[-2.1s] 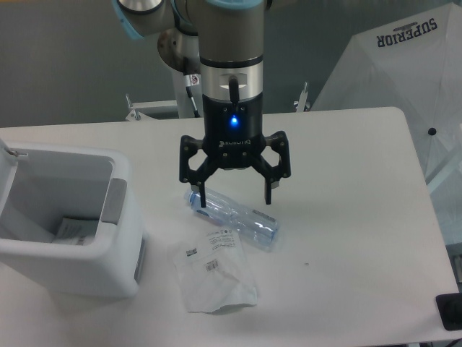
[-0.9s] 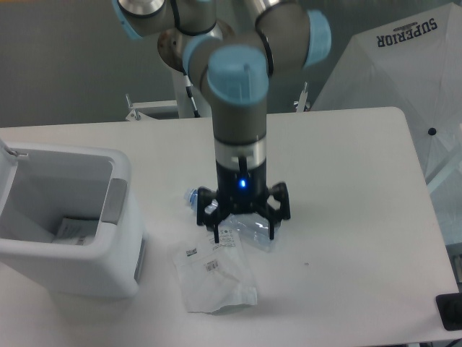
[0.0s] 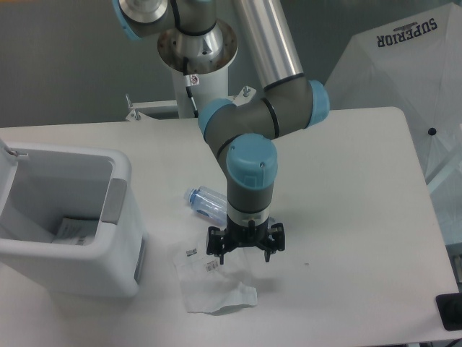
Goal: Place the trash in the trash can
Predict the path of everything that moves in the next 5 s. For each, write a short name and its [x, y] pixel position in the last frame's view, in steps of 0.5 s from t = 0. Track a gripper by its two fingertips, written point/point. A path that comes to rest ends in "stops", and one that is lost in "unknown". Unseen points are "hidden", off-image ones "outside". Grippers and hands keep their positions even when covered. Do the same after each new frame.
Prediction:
white plastic bag: [214, 273] [214, 273] [214, 273] [214, 273] [206, 268] [213, 275] [219, 281] [215, 273] [195, 246] [131, 225] [85, 218]
gripper: [265, 258]/[224, 260] [267, 262]/[227, 266] [269, 266]/[231, 271] [261, 269]/[223, 274] [244, 271]/[232, 272] [233, 270]/[233, 270] [237, 268]/[237, 268] [239, 275]/[239, 275] [221, 212]/[221, 212] [139, 163]/[139, 163] [55, 165]/[55, 165]

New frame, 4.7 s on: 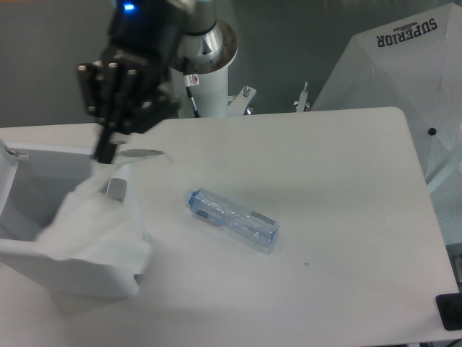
white plastic bag: [97, 218] [79, 217] [60, 216] [42, 215] [68, 228] [75, 232] stops
gripper: [106, 158]/[106, 158] [40, 167]/[40, 167] [28, 180]/[28, 180] [31, 185]/[31, 185] [46, 194]/[18, 162] [140, 195]/[90, 168] [265, 194]/[211, 180] [296, 198]/[250, 189] [292, 207]/[252, 212] [295, 209]/[265, 228] [291, 224]/[264, 247]

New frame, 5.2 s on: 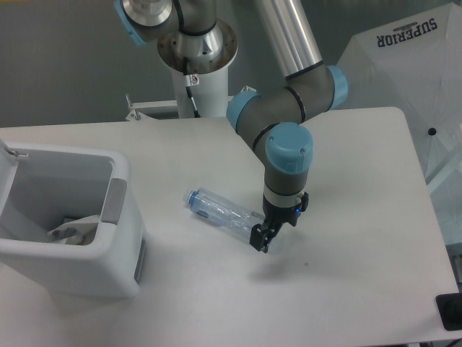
clear plastic bottle: [234, 219] [234, 219] [234, 219] [234, 219] [234, 219] [234, 218] [235, 218] [246, 217] [261, 216] [242, 218] [154, 206]
gripper: [291, 225]/[264, 250] [294, 217]/[271, 245] [289, 221]/[268, 249] [282, 224]/[260, 252] [276, 225]/[254, 251] [274, 228]/[257, 249] [273, 232]/[259, 249] [286, 237]/[269, 254] [310, 232]/[285, 249] [300, 230]/[258, 244] [182, 223]/[127, 228]

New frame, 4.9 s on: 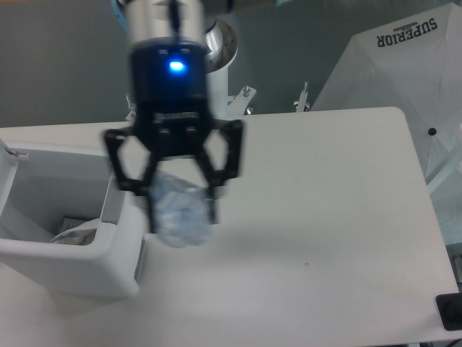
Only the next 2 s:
clear plastic bottle: [178, 206] [70, 207] [43, 208] [48, 220] [47, 231]
gripper: [209, 222]/[156, 229] [96, 231]/[41, 232] [61, 234]/[12, 232] [69, 233]/[10, 231] [121, 231]/[57, 228]

